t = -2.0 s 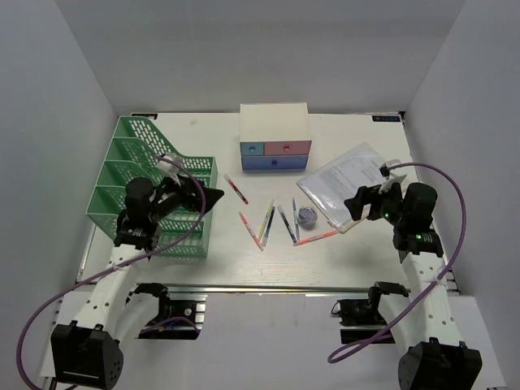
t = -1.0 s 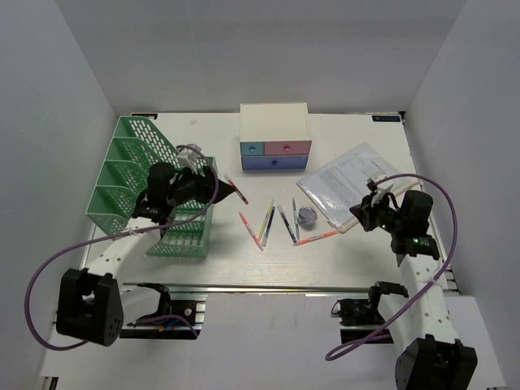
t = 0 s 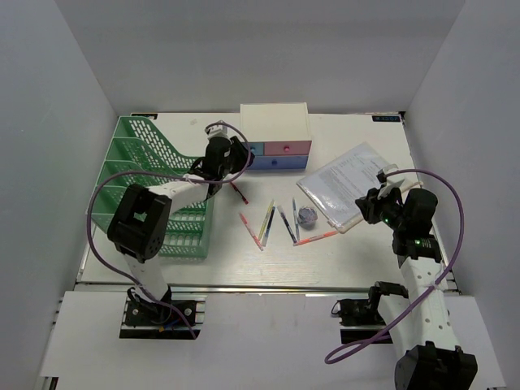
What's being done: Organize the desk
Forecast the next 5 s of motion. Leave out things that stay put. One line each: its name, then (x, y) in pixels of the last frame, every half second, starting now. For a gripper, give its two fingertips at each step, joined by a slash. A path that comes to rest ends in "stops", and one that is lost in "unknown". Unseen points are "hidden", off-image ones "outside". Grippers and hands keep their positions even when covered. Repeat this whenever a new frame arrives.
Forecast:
small light blue drawer: (252, 147) (252, 147) (252, 147) (252, 151) (250, 160) stops
robot's left gripper: (244, 159)/(253, 155) (248, 153)/(256, 150) (251, 151)/(255, 150) (251, 162)/(254, 160) (250, 174)/(254, 173) (246, 183)/(260, 178) (236, 176)/(238, 177) (217, 186)/(235, 193) stops
robot's right gripper: (357, 199)/(359, 198) (358, 199)/(360, 198) (358, 199)/(360, 198) (358, 199)/(360, 198) (358, 199)/(360, 198) (351, 203)/(364, 198) (328, 224)/(333, 216) (312, 231)/(320, 209) (306, 220)/(314, 200) (302, 226)/(309, 208) (304, 221)/(309, 208)

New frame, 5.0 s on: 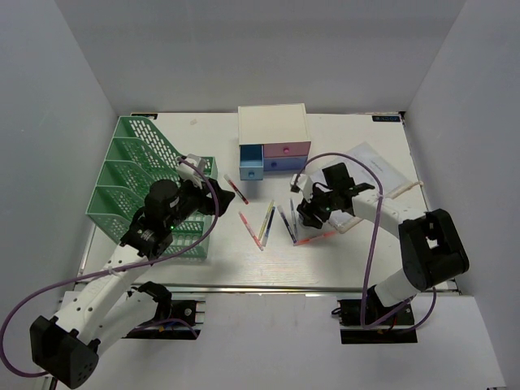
small light blue drawer: (252, 162) (252, 162) (252, 162) (252, 162) (252, 162) (252, 162) (252, 162) (252, 160) (253, 154) stops
round tub of paper clips: (306, 217) (288, 162) (255, 144) (251, 150) (251, 155) (252, 159) (252, 159) (252, 157) (253, 150) hidden hidden
robot's left gripper: (216, 186)/(234, 193) (218, 189)/(236, 196) (219, 191)/(237, 199) (219, 190)/(237, 198) (220, 190)/(238, 198) (234, 196)/(234, 196) (246, 190)/(246, 190) (248, 178)/(248, 178) (249, 162)/(249, 162) (248, 156)/(248, 156) (228, 170)/(244, 170)
robot's right gripper: (304, 223)/(309, 209) (286, 163)/(292, 147) (252, 150)/(259, 135) (247, 153)/(254, 139) (247, 157)/(256, 140) (262, 148)/(263, 146) (309, 209)/(309, 209) (319, 199)/(319, 199) (321, 199)/(321, 199) (323, 198)/(323, 198) (310, 211)/(319, 199)

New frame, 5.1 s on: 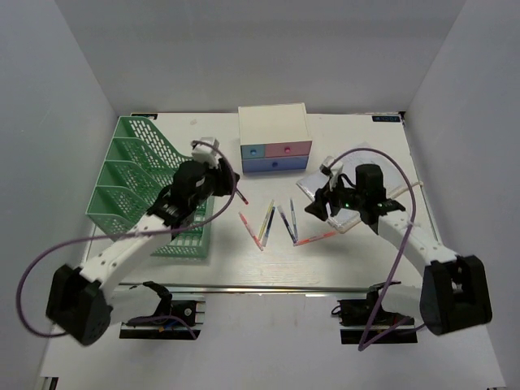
robot's left gripper: (225, 174)/(238, 176) (220, 189)/(233, 193) (218, 187)/(232, 192) (217, 187)/(232, 192) (218, 187)/(232, 192) (218, 187)/(233, 193) (219, 187)/(233, 193) (219, 188)/(234, 194) (220, 187)/(234, 193) (224, 189)/(238, 194) (227, 194)/(241, 194)
robot's right gripper: (305, 208)/(314, 197) (283, 178)/(289, 177) (278, 155)/(284, 158) (284, 150)/(287, 151) (289, 155)/(289, 155) (286, 142)/(292, 145) (286, 145)/(291, 148) (287, 146)/(289, 147) (289, 151)/(291, 152) (293, 164)/(296, 165) (292, 174)/(298, 175)

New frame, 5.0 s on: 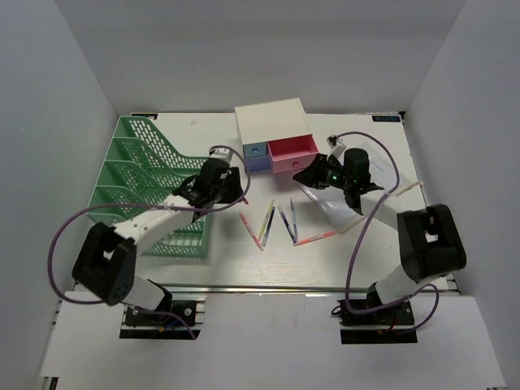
dark red pen: (236, 189) (236, 189) (240, 188) (236, 173) (230, 155) (254, 144) (294, 143) (295, 135) (288, 146) hidden hidden
robot's left gripper: (228, 192)/(242, 192) (230, 201)/(240, 199) (235, 197)/(245, 194) (239, 195)/(240, 194) (237, 185)/(238, 185) (256, 157)/(256, 157) (285, 148)/(286, 149) (286, 142)/(287, 143) (281, 139)/(285, 143) (278, 136)/(278, 136) (250, 215)/(256, 218)
robot's right gripper: (294, 176)/(298, 176) (315, 173)/(322, 168) (323, 174)/(331, 169) (328, 175)/(336, 171) (331, 176)/(339, 172) (335, 178)/(335, 178) (341, 179)/(343, 176) (340, 180)/(344, 176) (342, 180)/(347, 174) (344, 180)/(344, 180) (330, 200)/(343, 183)

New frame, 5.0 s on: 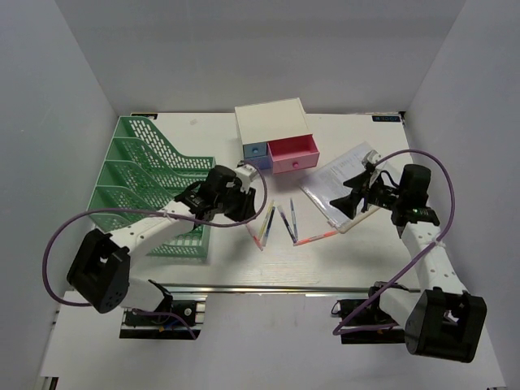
blue pen: (269, 226) (269, 226) (269, 226) (269, 226) (270, 225) (275, 219) (289, 181) (293, 157) stops
robot's left gripper: (250, 212)/(256, 215) (262, 222)/(270, 224) (268, 222)/(274, 224) (267, 223)/(272, 225) (270, 226)/(270, 226) (274, 218)/(274, 218) (294, 178)/(295, 178) (297, 142)/(297, 143) (296, 134)/(299, 140) (290, 128)/(295, 134) (225, 193)/(242, 205)
robot's right gripper: (330, 200)/(343, 183) (340, 189)/(340, 189) (342, 188)/(342, 188) (342, 187)/(343, 187) (342, 187)/(343, 186) (340, 188)/(345, 184) (339, 191)/(339, 191) (339, 191)/(339, 191) (336, 195)/(342, 187) (332, 198)/(335, 192) (296, 220)/(298, 213)

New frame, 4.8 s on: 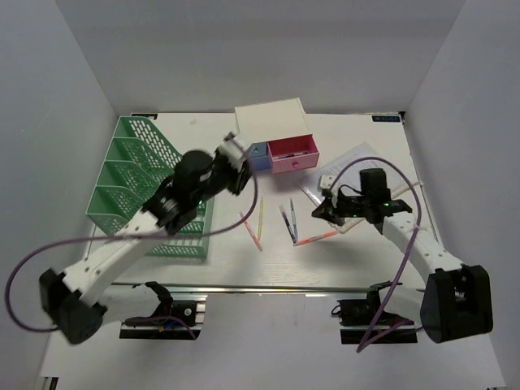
dark purple pen: (287, 224) (287, 224) (287, 224) (287, 224) (287, 224) (287, 224) (283, 215) hidden (289, 148) (289, 151) (289, 154)
light blue pen: (294, 219) (294, 219) (294, 219) (294, 219) (295, 219) (305, 220) (315, 211) stops
robot's left gripper: (249, 164)/(256, 169) (215, 197)/(234, 207) stops
robot's right gripper: (311, 214)/(311, 213) (287, 215)/(291, 206) (284, 221)/(291, 211) (284, 221)/(287, 217) (284, 223)/(287, 218) (282, 223)/(283, 222) (277, 217)/(277, 217) (274, 163)/(274, 163) (288, 131)/(288, 131) (284, 137)/(284, 137) (289, 145)/(290, 139)

